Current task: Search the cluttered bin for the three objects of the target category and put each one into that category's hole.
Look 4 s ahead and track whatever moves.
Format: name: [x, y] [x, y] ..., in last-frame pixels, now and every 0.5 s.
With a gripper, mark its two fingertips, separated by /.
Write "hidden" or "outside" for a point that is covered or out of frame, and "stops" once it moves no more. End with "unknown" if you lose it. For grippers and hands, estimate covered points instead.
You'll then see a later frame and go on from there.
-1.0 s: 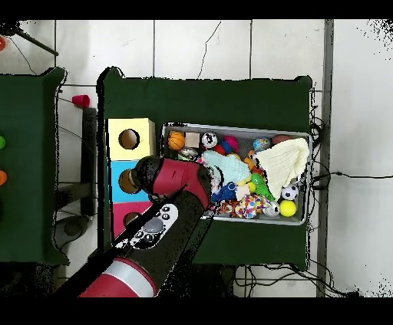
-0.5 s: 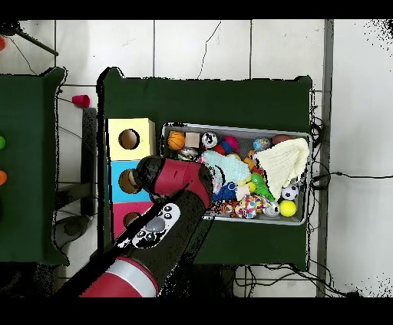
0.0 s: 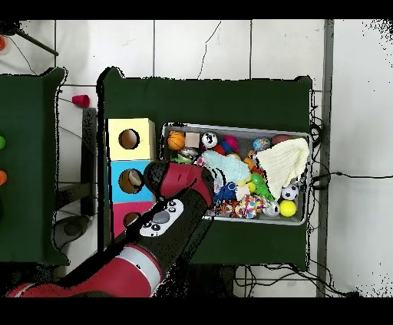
gripper: [202, 204]/[204, 214] [203, 204]/[206, 214] [203, 203]/[205, 214] [204, 210]/[204, 210] [203, 209]/[203, 209] [193, 207]/[193, 207] [189, 198]/[189, 198] [187, 191]/[189, 198] [189, 191]/[191, 202]

